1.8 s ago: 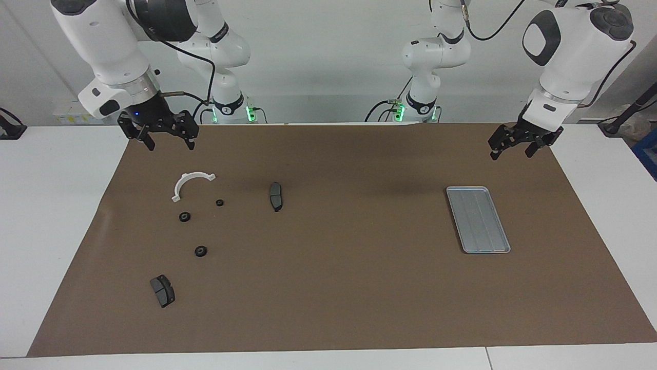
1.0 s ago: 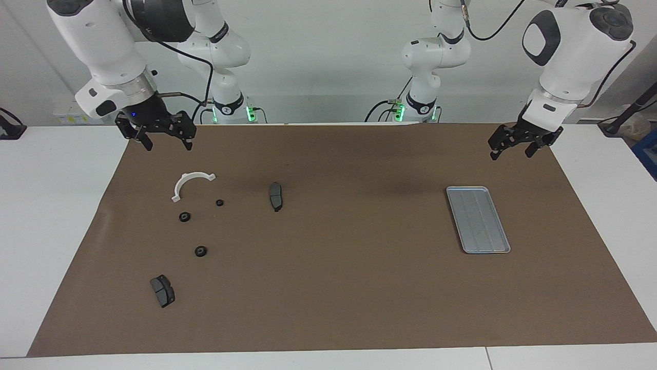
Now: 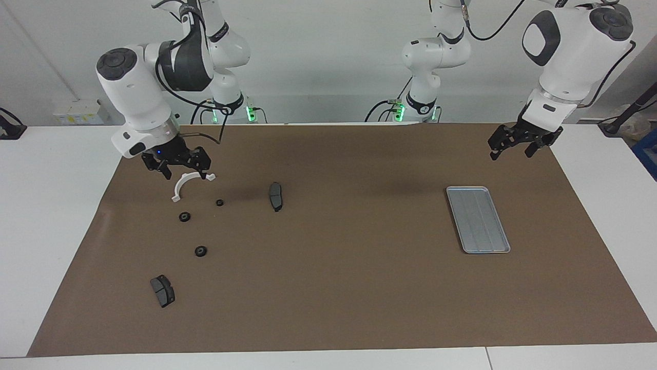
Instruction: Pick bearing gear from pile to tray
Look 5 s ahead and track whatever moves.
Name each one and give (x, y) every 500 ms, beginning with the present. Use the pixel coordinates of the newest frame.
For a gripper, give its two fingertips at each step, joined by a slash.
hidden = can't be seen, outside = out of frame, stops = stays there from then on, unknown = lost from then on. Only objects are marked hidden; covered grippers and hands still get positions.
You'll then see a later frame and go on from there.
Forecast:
small black bearing gear: (220, 202) (220, 202) (220, 202) (220, 202) (220, 202) (224, 204) (233, 205) (276, 205) (317, 206) (345, 206) (356, 203)
robot's right gripper: (171, 177)/(203, 177) (191, 195)/(220, 194) (201, 205)/(227, 204) (208, 206)/(229, 205) (214, 206)/(229, 205) (218, 205)/(225, 205) (232, 206)/(239, 206) (272, 204)/(279, 205) (314, 206)/(320, 207) (343, 208)/(350, 210) (353, 203)/(359, 205)

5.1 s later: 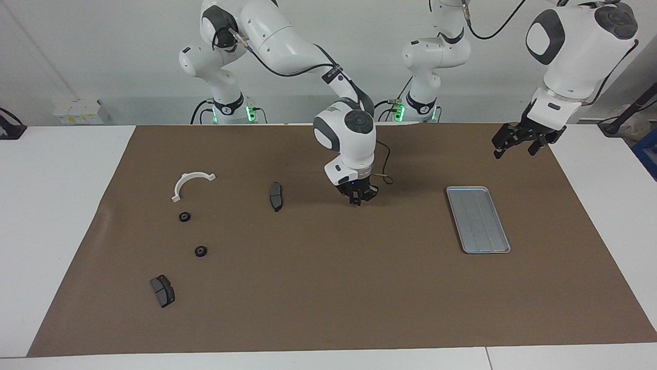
black bearing gear: (200, 251) (200, 251) (200, 251) (200, 251) (200, 251) (200, 251) (202, 251) (201, 250) (210, 235) (230, 222) (258, 213)
robot's left gripper: (499, 155)/(531, 152) (496, 155)/(528, 152) (453, 162)/(486, 161) (393, 181)/(424, 181) (367, 202)/(397, 204) (351, 211)/(379, 213) (346, 207)/(372, 210) (347, 204)/(368, 207) (346, 202)/(363, 204) (347, 201)/(359, 202) (348, 201)/(357, 202)
robot's right gripper: (352, 202)/(359, 204) (338, 200)/(363, 207) (288, 209)/(316, 213) (236, 220)/(266, 221) (196, 233)/(226, 231) (185, 253)/(213, 252) (198, 255)/(209, 255) (195, 253)/(206, 253) (204, 238)/(216, 237) (222, 225)/(234, 225) (252, 215)/(264, 216)

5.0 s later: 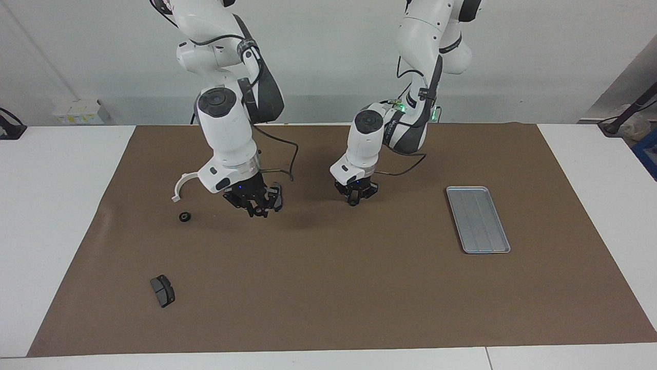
small black bearing gear: (352, 202) (357, 206) (361, 210) (423, 220) (478, 221) stops
black bearing gear: (260, 213) (275, 208) (290, 204) (316, 197) (337, 194) stops
robot's left gripper: (348, 201)/(357, 202) (349, 201)/(356, 202) (358, 208)/(365, 208) (420, 226)/(427, 225) (476, 220)/(483, 219) (479, 215)/(486, 214) (477, 215)/(489, 214) (437, 221)/(448, 220) (380, 213)/(395, 214) (355, 209)/(376, 212) (343, 205)/(370, 214)
robot's right gripper: (253, 215)/(265, 215) (263, 212)/(274, 212) (286, 207)/(297, 207) (314, 200)/(324, 201) (332, 197)/(342, 198) (331, 199)/(349, 200) (301, 204)/(328, 207) (254, 203)/(282, 204) (205, 207)/(234, 206) (173, 214)/(202, 211) (171, 217)/(199, 213)

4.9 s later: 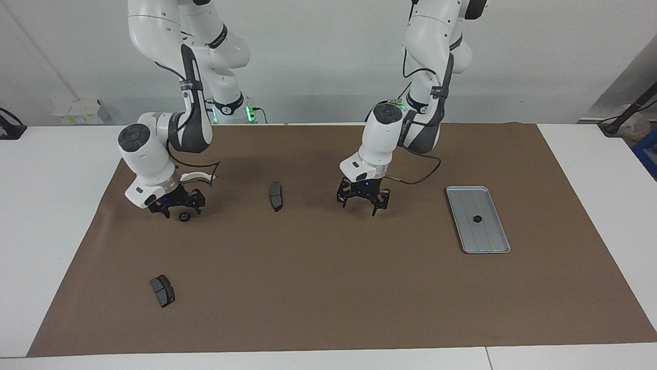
black bearing gear: (341, 197) (341, 197) (341, 197) (341, 197) (341, 197) (341, 198) (342, 198) (355, 205) (402, 210) (459, 203) (479, 192)
black bearing gear: (185, 217) (185, 217) (187, 216) (197, 216) (209, 215) (217, 213) (222, 212) (228, 211) (254, 209) (298, 204) (336, 200)
robot's left gripper: (345, 207)/(372, 214) (339, 199)/(359, 208) (337, 196)/(354, 204) (335, 194)/(349, 201) (335, 194)/(348, 201) (336, 196)/(348, 202) (338, 197)/(346, 202) (340, 201)/(349, 205) (393, 215)/(404, 217) (474, 200)/(486, 203) (475, 190)/(485, 194)
robot's right gripper: (170, 216)/(198, 213) (174, 218)/(197, 215) (181, 218)/(192, 217) (190, 217)/(201, 216) (203, 216)/(214, 215) (212, 214)/(223, 213) (219, 213)/(229, 212) (220, 212)/(231, 212) (244, 208)/(255, 208) (297, 202)/(307, 203) (331, 201)/(341, 203)

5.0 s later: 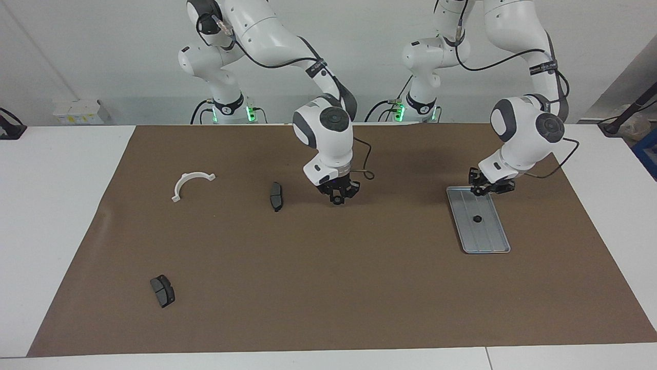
robot's left gripper: (474, 190)/(484, 193) (472, 191)/(488, 196) (429, 199)/(449, 202) (369, 199)/(387, 203) (342, 205)/(356, 211) (332, 202)/(346, 209) (333, 200)/(348, 207) (335, 197)/(348, 204) (337, 197)/(347, 201) stops
robot's right gripper: (333, 200)/(342, 202) (332, 199)/(349, 201) (290, 205)/(318, 210) (227, 198)/(257, 203) (176, 174)/(209, 178) (144, 158)/(180, 161) (145, 153)/(180, 154) stops

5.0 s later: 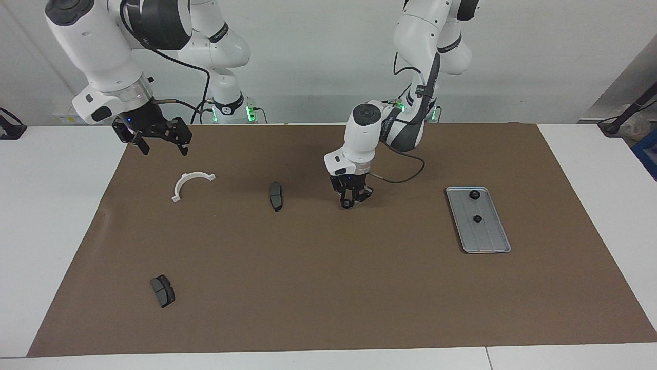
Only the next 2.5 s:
black bearing gear: (347, 203) (402, 220) (460, 223) (470, 221) stops
robot's left gripper: (342, 201)/(351, 205) (395, 218)/(406, 221) (460, 220)/(471, 224) (469, 216)/(480, 220) (468, 213)/(493, 222) (478, 191)/(511, 196)

